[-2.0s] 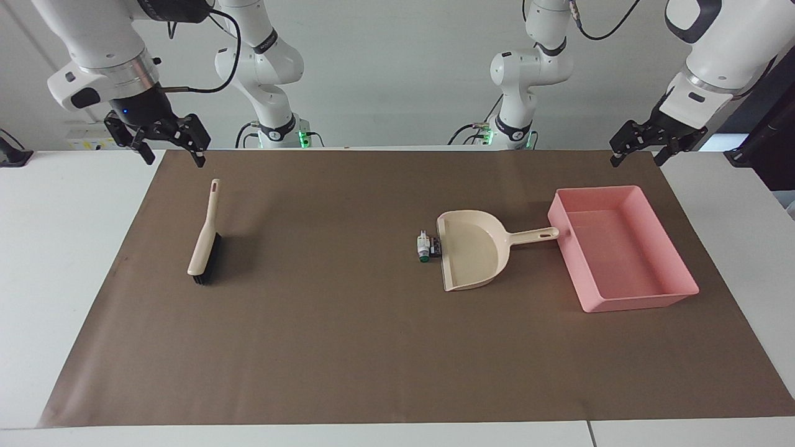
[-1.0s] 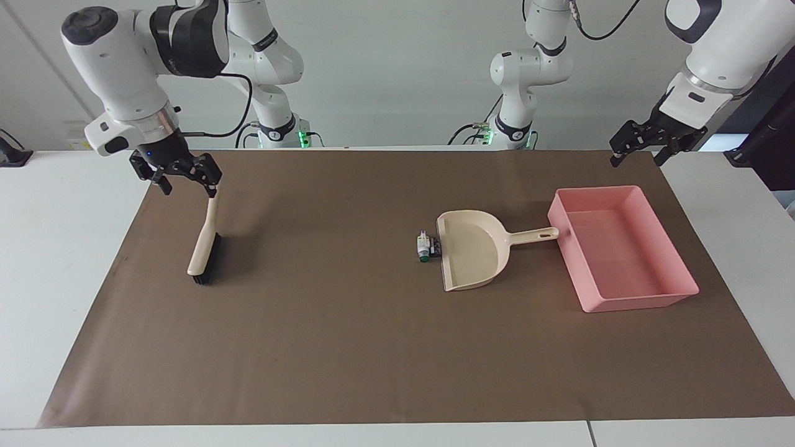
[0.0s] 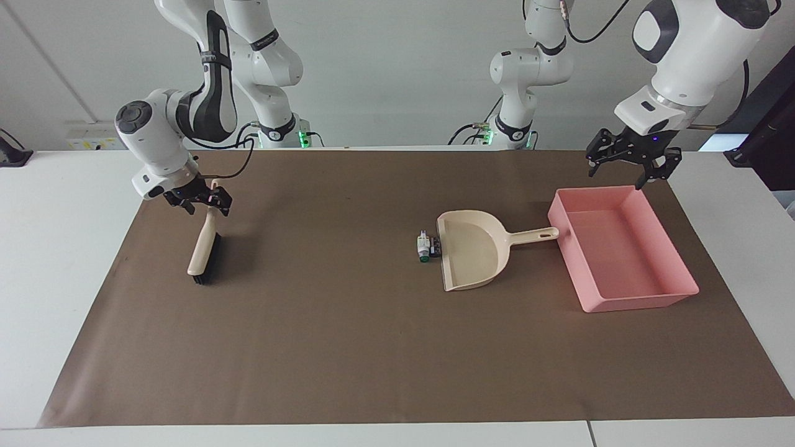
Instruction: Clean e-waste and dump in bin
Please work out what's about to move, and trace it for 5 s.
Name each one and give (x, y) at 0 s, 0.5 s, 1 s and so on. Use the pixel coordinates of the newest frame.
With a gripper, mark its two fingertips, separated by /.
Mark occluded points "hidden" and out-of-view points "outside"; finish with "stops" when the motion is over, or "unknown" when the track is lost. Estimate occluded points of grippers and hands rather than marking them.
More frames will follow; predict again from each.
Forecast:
beige hand brush: (206, 238) (206, 238) (206, 238) (214, 237) (254, 235) (321, 234) (364, 236) (395, 239) (432, 231) (448, 226) (413, 214)
green and white push-button switch: (424, 247) (424, 247) (424, 247) (424, 247) (423, 247) (422, 247) (421, 247) (421, 246) (445, 234) (471, 228) (466, 229)
black cylindrical capacitor: (435, 247) (435, 247) (435, 247) (435, 247) (434, 248) (433, 251) (432, 253) (431, 253) (453, 256) (481, 268) (476, 269)
robot's left gripper: (597, 174)/(640, 184) (556, 183)/(585, 209) (532, 200)/(550, 226) (516, 223)/(530, 247) (509, 227)/(521, 251) (511, 236)/(516, 245) (519, 233)/(523, 243) (522, 232)/(525, 242) (517, 230)/(520, 240) (515, 232)/(517, 242) (510, 235)/(513, 244)
robot's right gripper: (193, 212)/(225, 214) (198, 210)/(228, 210) (206, 211)/(225, 211) (212, 209)/(221, 209) (255, 203)/(265, 203) (322, 203)/(332, 203) (354, 204)/(364, 204) (386, 211)/(395, 211) (423, 200)/(432, 198) (435, 195)/(443, 193) (406, 182)/(415, 180)

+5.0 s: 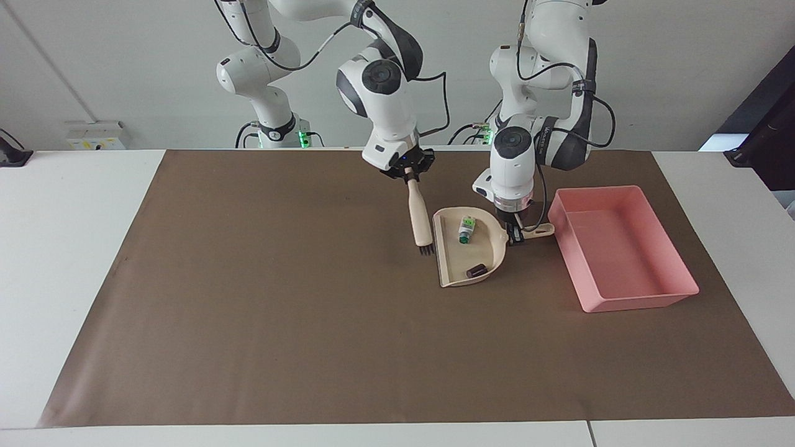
beige hand brush: (419, 214) (284, 229) (217, 243) (199, 247) stops
beige dustpan: (477, 243) (472, 238) (504, 225) (566, 217) (636, 222) (661, 232) (663, 231) (665, 227) (682, 213) (696, 204) (680, 201)
green and white push-button switch: (466, 230) (460, 224) (491, 210) (550, 202) (616, 207) (642, 217) (645, 216) (633, 218) (589, 245) stops
black cylindrical capacitor: (476, 269) (472, 265) (508, 254) (578, 247) (653, 252) (679, 262) (666, 258) (611, 251) hidden hidden hidden
robot's left gripper: (510, 235)/(513, 244) (504, 233)/(507, 242) (529, 213)/(533, 223) (605, 206)/(612, 216) (673, 208)/(681, 218) (703, 217)/(711, 227) (711, 215)/(717, 226) (710, 200)/(717, 211) (726, 175)/(734, 186) (738, 157)/(748, 169) (729, 156)/(739, 167)
robot's right gripper: (410, 182)/(419, 180) (286, 187)/(296, 188) (200, 211)/(211, 211) (201, 218)/(211, 218) (207, 219)/(216, 219) (205, 219)/(214, 219) (197, 219)/(220, 218) (211, 215)/(249, 216) (184, 176)/(228, 181) (147, 155)/(191, 163) (149, 156)/(193, 164)

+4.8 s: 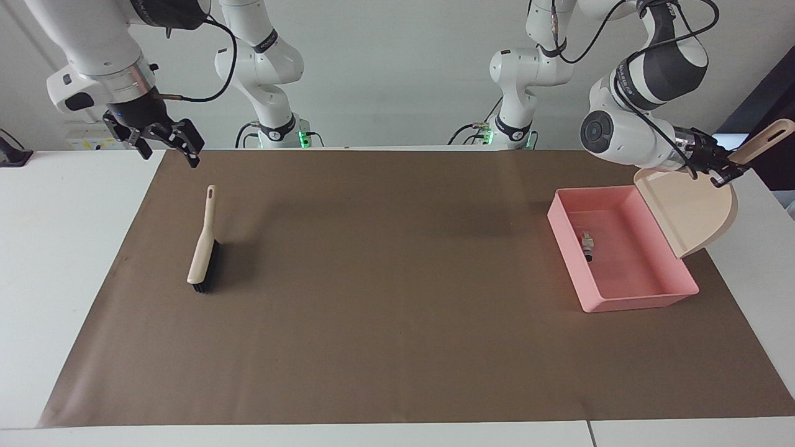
beige dustpan: (694, 202) (648, 198) (589, 208) (528, 217) (480, 225) (468, 235) stops
robot's left gripper: (737, 157)/(746, 168) (692, 162)/(701, 173) (639, 189)/(646, 199) (564, 204)/(567, 215) (514, 216)/(516, 226) (501, 227)/(503, 236) (500, 225)/(503, 237) (507, 205)/(519, 225) (529, 194)/(561, 208) (575, 191)/(611, 194) (614, 161)/(655, 161)

